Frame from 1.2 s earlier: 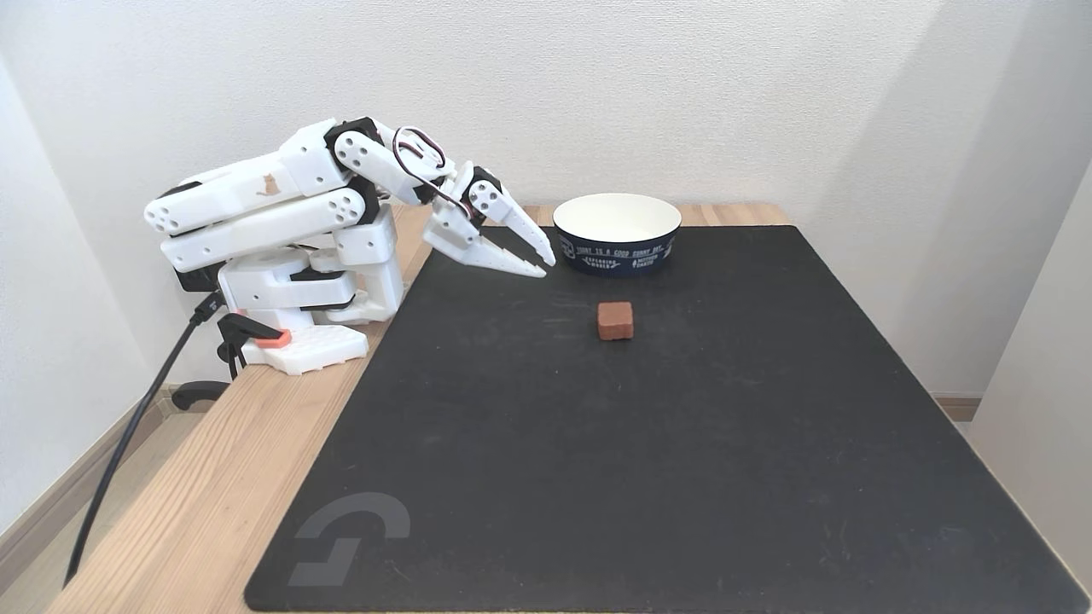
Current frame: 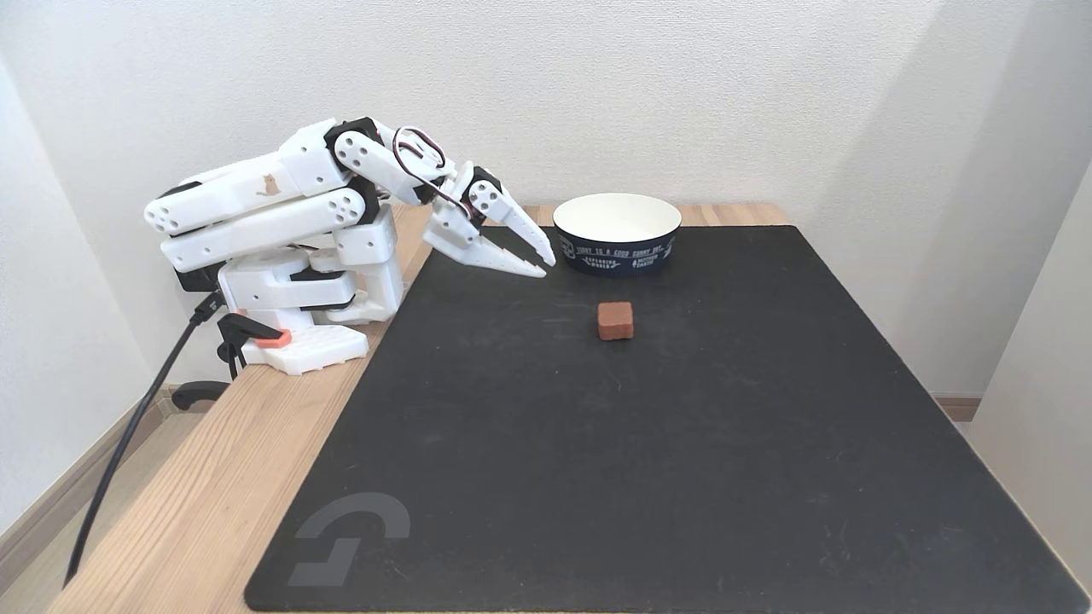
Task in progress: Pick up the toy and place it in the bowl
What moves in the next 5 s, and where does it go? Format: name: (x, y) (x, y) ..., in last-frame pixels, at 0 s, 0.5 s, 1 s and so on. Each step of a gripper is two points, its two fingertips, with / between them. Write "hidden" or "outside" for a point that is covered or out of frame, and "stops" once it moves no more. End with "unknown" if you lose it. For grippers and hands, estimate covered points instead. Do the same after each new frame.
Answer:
small brown cube: (614, 321) (614, 321) (614, 321) (614, 321) (614, 321) (616, 320) (623, 286) (644, 158) (642, 182) (620, 206) (598, 229)
white robot gripper: (544, 275)/(553, 263) (544, 275)/(573, 239) (549, 280)/(601, 225) (561, 294)/(638, 268) (577, 324)/(659, 317) (589, 333)/(651, 331) (606, 302)/(646, 297) (635, 179)/(669, 155) (635, 203)/(660, 179) (604, 231)/(622, 213) (573, 259)/(584, 247)

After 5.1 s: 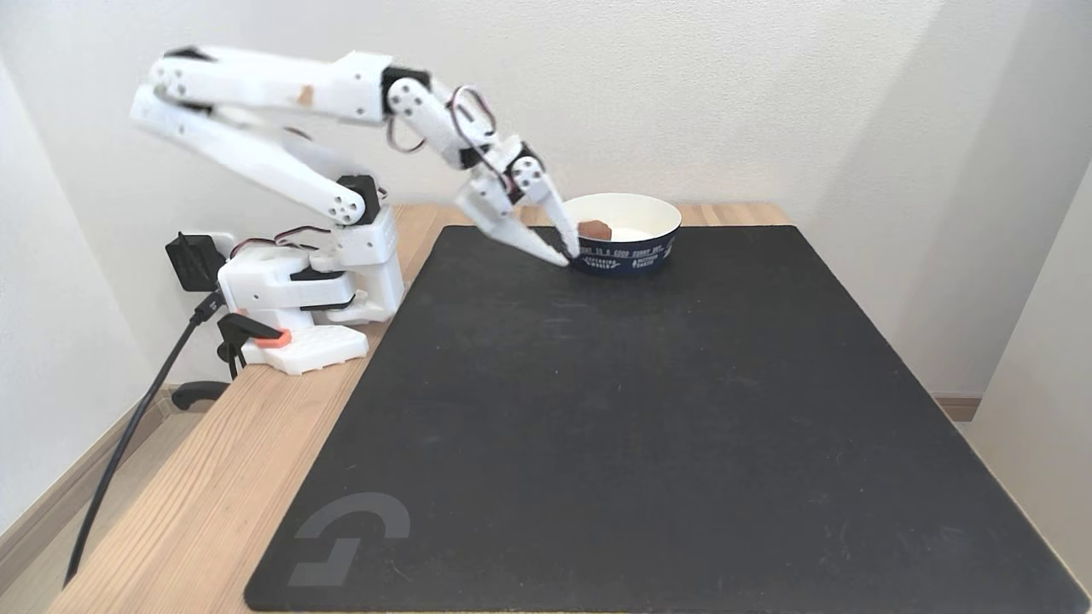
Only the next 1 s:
white robot gripper: (567, 264)/(577, 254) (556, 267)/(566, 257) (546, 271)/(555, 260)

